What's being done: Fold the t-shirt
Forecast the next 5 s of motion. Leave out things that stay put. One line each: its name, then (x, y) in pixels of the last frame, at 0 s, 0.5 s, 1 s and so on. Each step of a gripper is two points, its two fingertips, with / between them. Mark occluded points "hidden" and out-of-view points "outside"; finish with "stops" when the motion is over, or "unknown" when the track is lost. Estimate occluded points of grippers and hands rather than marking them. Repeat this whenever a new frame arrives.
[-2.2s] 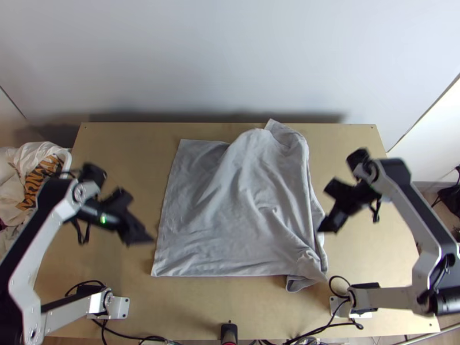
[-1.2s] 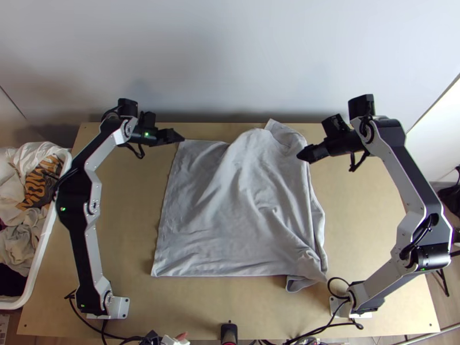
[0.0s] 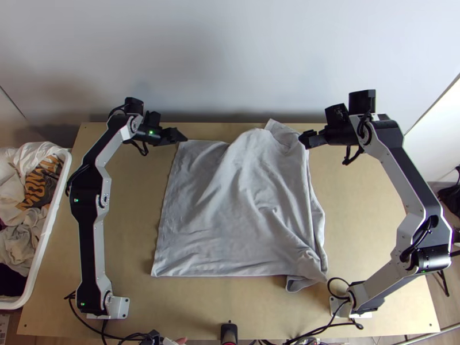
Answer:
robot's left gripper: (175, 145)/(187, 142) (178, 147)/(191, 145) (178, 146)/(191, 144) (172, 143)/(186, 140) (180, 144)/(194, 142) (188, 146)/(189, 146) (184, 151)/(184, 151) (181, 154)/(181, 154) (181, 164)/(181, 164) (173, 168)/(173, 168) (172, 168)/(172, 168)
robot's right gripper: (298, 136)/(320, 131) (298, 133)/(320, 128) (301, 131)/(323, 126) (298, 133)/(321, 127) (301, 133)/(324, 127) (302, 135)/(325, 129) (298, 145)/(318, 140) (290, 144)/(309, 140) (290, 136)/(310, 132) (283, 123)/(303, 118) (278, 123)/(297, 117)

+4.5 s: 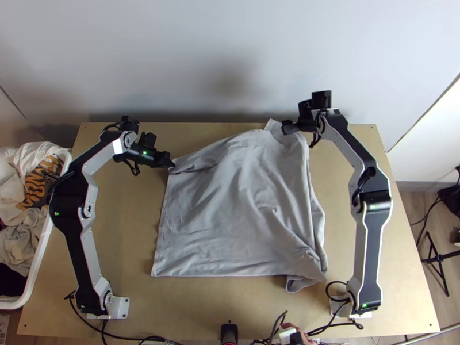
robot's left gripper: (173, 168)/(173, 168) (172, 168)/(172, 168) (173, 168)/(173, 168) (172, 168)/(172, 168) (171, 168)/(171, 168) (170, 166)/(170, 166) (169, 166)/(169, 166) (166, 164)/(166, 164) (162, 159)/(162, 159) (162, 168)/(162, 168) (152, 180)/(152, 180)
robot's right gripper: (283, 123)/(303, 118) (278, 123)/(297, 117) (276, 130)/(292, 124) (279, 130)/(283, 128) (274, 131)/(291, 124) (277, 131)/(294, 123) (283, 132)/(285, 131) (286, 131)/(286, 130) (284, 130)/(284, 130) (292, 144)/(293, 144) (295, 155)/(296, 155)

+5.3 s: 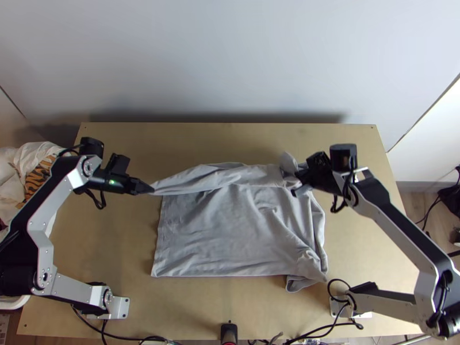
robot's left gripper: (153, 193)/(153, 193) (154, 211)/(154, 211) (153, 237)/(156, 238) (141, 243)/(153, 245) (138, 258)/(149, 264) (139, 270)/(148, 275) (141, 268)/(150, 273) (152, 270)/(162, 275) (161, 272)/(173, 278) (161, 271)/(172, 277) (167, 271)/(167, 271)
robot's right gripper: (296, 173)/(296, 172) (297, 196)/(297, 196) (297, 222)/(304, 215) (301, 235)/(322, 220) (314, 248)/(333, 231) (321, 268)/(334, 251) (323, 274)/(334, 259) (321, 275)/(331, 260) (318, 270)/(326, 259) (315, 270)/(324, 259) (318, 261)/(319, 260)

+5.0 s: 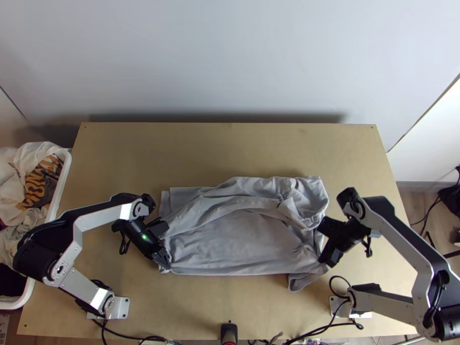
light grey t-shirt: (244, 229) (245, 219) (245, 210) (244, 203) stops
robot's left gripper: (167, 271)/(167, 271) (166, 256)/(166, 256) (169, 229)/(169, 229) (165, 213)/(165, 213) (166, 211)/(166, 210) (160, 205)/(169, 194) (145, 201)/(154, 191) (144, 221)/(154, 212) (146, 219)/(158, 210) (158, 212)/(170, 204) (170, 220)/(180, 214)
robot's right gripper: (318, 261)/(319, 260) (318, 237)/(319, 236) (317, 207)/(318, 206) (318, 189)/(319, 189) (313, 189)/(314, 189) (306, 188)/(321, 186) (323, 174)/(340, 170) (320, 173)/(338, 168) (315, 170)/(333, 164) (315, 172)/(333, 165) (323, 170)/(342, 164)

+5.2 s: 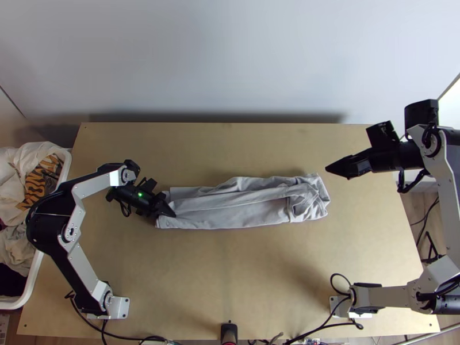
light grey t-shirt: (244, 203) (239, 204) (236, 205) (238, 206) (243, 205) (249, 204) (258, 204) (264, 203) (273, 202) (277, 202) (277, 202)
robot's left gripper: (172, 220)/(174, 219) (164, 217)/(164, 217) (159, 213)/(159, 213) (182, 216)/(182, 216) (202, 210)/(203, 210) (222, 205)/(222, 205) (242, 210)/(242, 210) (259, 210)/(259, 211) (275, 207)/(276, 207) (281, 192)/(293, 203) (277, 164)/(290, 173)
robot's right gripper: (324, 168)/(343, 161) (325, 167)/(344, 159) (326, 172)/(344, 164) (333, 181)/(351, 174) (335, 188)/(353, 182) (332, 198)/(348, 191) (325, 209)/(341, 202) (321, 216)/(337, 209) (317, 220)/(333, 214) (313, 223)/(328, 215) (304, 220)/(319, 211)

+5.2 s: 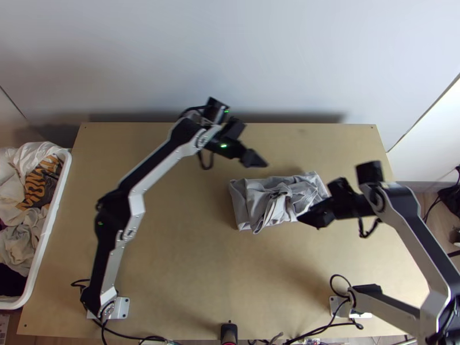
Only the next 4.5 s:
light grey t-shirt: (277, 202) (277, 202) (277, 202) (277, 202) (277, 202) (277, 202) (280, 201) (293, 195) (300, 193) (300, 193)
robot's left gripper: (256, 161)/(268, 169) (215, 176)/(217, 177) (209, 191)/(209, 191) (195, 190)/(195, 190) (183, 191)/(183, 191) (182, 191)/(182, 191) (177, 189)/(177, 189) (189, 200)/(189, 200) (194, 208)/(194, 208) (182, 205)/(182, 205)
robot's right gripper: (295, 218)/(310, 207) (263, 202)/(265, 200) (242, 204)/(242, 204) (225, 214)/(225, 214) (242, 212)/(243, 212) (262, 212)/(263, 211) (289, 203)/(289, 202) (321, 185)/(322, 185) (343, 173)/(343, 173) (317, 180)/(319, 179)

